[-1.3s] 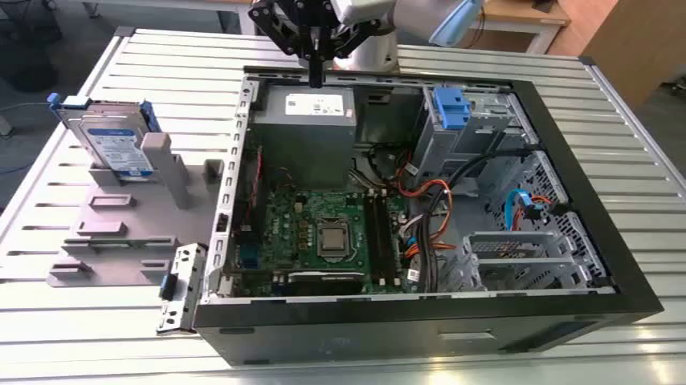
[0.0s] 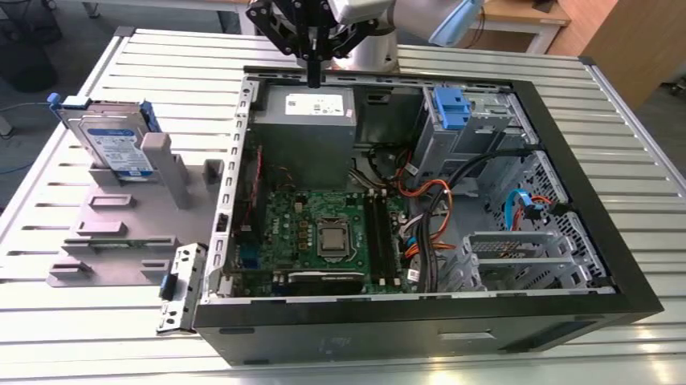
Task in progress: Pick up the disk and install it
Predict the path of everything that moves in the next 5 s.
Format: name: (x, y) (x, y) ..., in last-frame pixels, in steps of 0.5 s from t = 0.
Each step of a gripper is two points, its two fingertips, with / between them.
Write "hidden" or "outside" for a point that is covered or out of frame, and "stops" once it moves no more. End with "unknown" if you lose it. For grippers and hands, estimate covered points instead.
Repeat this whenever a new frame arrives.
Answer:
gripper: (316, 84)/(316, 84) (316, 84)/(316, 84) (314, 84)/(314, 84) (309, 83)/(308, 83) (303, 83)/(302, 83) (294, 83)/(294, 83) (285, 83)/(285, 83) (277, 82)/(276, 82) (269, 82)/(269, 82) (261, 82)/(261, 82) (255, 82)/(255, 82)

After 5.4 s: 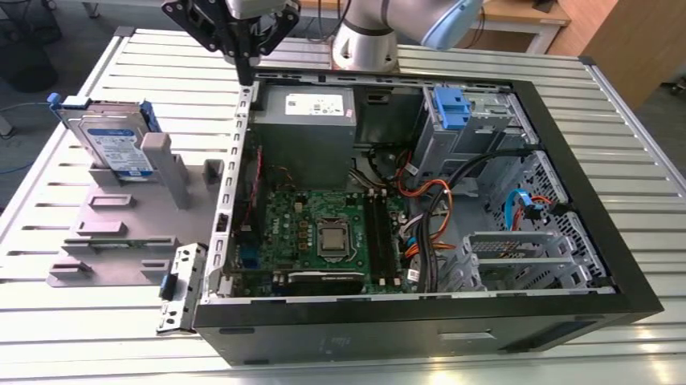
gripper: (250, 81)/(250, 81) (244, 81)/(244, 81) (238, 81)/(238, 81) (231, 81)/(231, 81) (224, 80)/(224, 80) (217, 80)/(216, 80) (208, 80)/(207, 80) (200, 80)/(199, 80) (193, 79)/(193, 79) (188, 79)/(187, 79) (184, 79)/(183, 79)

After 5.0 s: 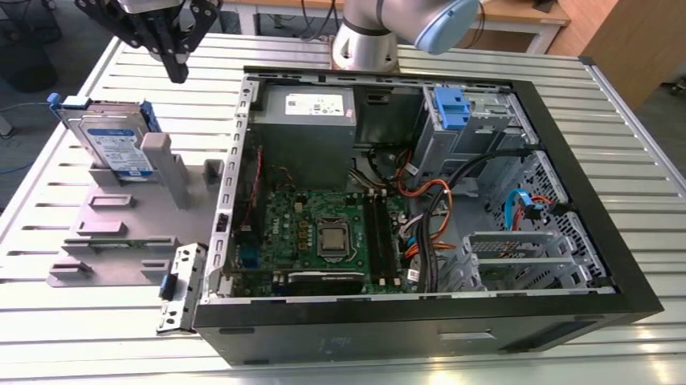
gripper: (184, 79)/(183, 79) (183, 79)/(182, 79) (182, 79)/(182, 79) (181, 79)/(181, 79) (177, 79)/(177, 79) (172, 79)/(172, 79) (168, 79)/(167, 79) (165, 78)/(165, 78) (165, 79)/(164, 78) (162, 79)/(162, 79) (159, 79)/(158, 78)

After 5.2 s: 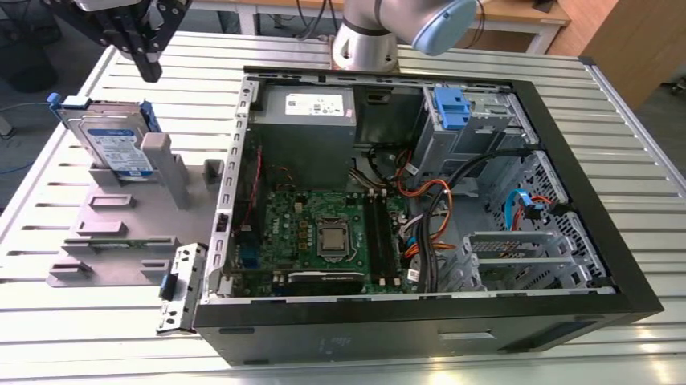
gripper: (157, 78)/(156, 78) (154, 78)/(153, 78) (151, 78)/(150, 78) (148, 78)/(147, 78) (145, 78)/(145, 78) (142, 78)/(141, 78) (138, 78)/(138, 78) (135, 78)/(134, 78) (131, 78)/(130, 78) (127, 77)/(126, 77) (123, 77)/(122, 77)

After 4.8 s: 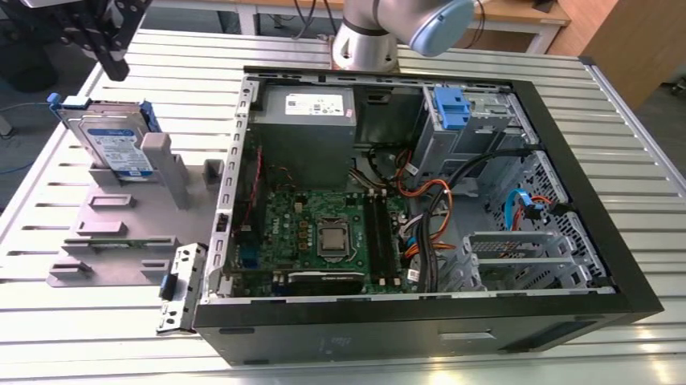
gripper: (125, 77)/(124, 77) (120, 77)/(119, 77) (116, 77)/(115, 77) (112, 77)/(111, 77) (109, 77)/(108, 77) (105, 77)/(105, 77) (103, 77)/(102, 77) (99, 76)/(99, 76) (96, 76)/(96, 76) (93, 76)/(93, 76) (90, 76)/(89, 76)

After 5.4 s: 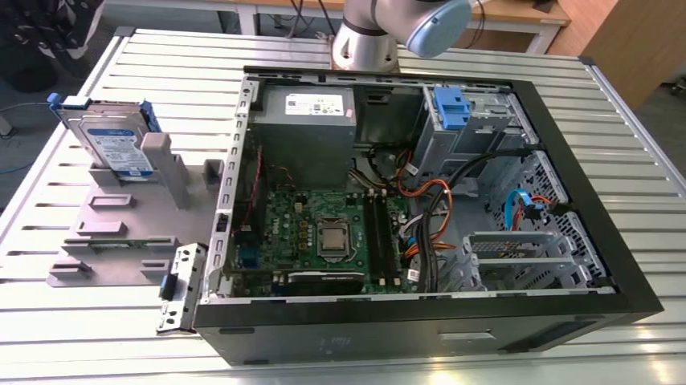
gripper: (86, 76)/(86, 76) (83, 76)/(82, 76) (81, 79)/(80, 79) (82, 84)/(81, 84) (86, 89)/(85, 89) (89, 91)/(88, 91) (92, 93)/(91, 93) (95, 95)/(95, 95) (98, 96)/(97, 96) stops

